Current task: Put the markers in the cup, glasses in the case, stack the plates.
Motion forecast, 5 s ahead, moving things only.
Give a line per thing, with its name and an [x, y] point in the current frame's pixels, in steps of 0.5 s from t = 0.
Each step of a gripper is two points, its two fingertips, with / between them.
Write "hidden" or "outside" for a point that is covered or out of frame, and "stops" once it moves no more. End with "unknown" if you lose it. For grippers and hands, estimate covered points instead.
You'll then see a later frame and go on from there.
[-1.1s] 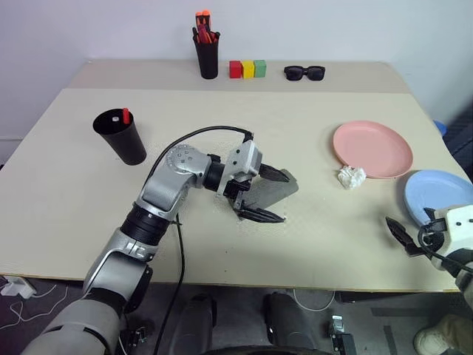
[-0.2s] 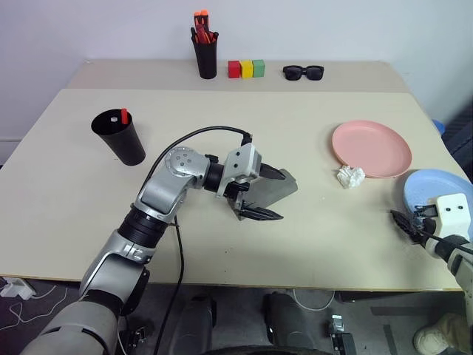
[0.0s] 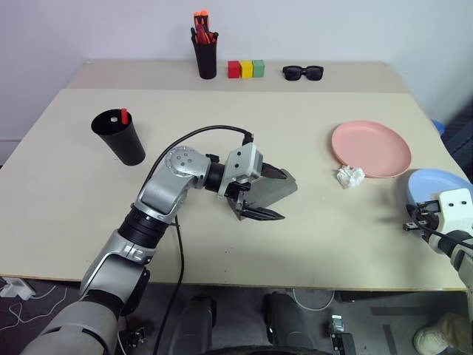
blue plate: [449, 203] [451, 158] [395, 131] [382, 140] [375, 146] [375, 146] [375, 146] [375, 146] [378, 141] [374, 138] [372, 138]
crumpled white tissue: [351, 177] [351, 177] [351, 177] [351, 177] [351, 177] [351, 177] [346, 175] [339, 173] [351, 153] [361, 124] [351, 131]
left gripper: [287, 177]/[285, 217] [287, 176]/[287, 215] [279, 174]/[282, 213] [275, 172]/[280, 210] [272, 170]/[278, 207] [275, 167]/[280, 205] [271, 169]/[278, 206] [270, 170]/[277, 207] [272, 170]/[280, 207] [269, 169]/[278, 205] [253, 149]/[268, 183]
right gripper: [406, 204]/[411, 203] [408, 164]/[412, 162] [358, 141]/[363, 138] [351, 140]/[374, 128] [343, 160]/[374, 145] [341, 186]/[371, 174] [323, 193]/[350, 180] [330, 182]/[344, 176] [348, 161]/[357, 156] [357, 133]/[365, 128] [350, 129]/[368, 123]

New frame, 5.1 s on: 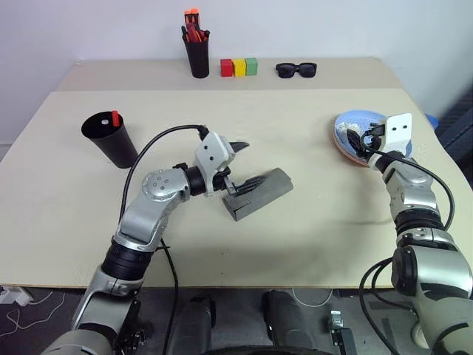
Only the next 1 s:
crumpled white tissue: [348, 134] [348, 134] [358, 138]
left gripper: [250, 144]/[266, 177] [189, 164]/[217, 187] [142, 209]/[169, 232]
right gripper: [347, 129]/[368, 123] [343, 186]/[362, 172] [376, 232]/[396, 216]

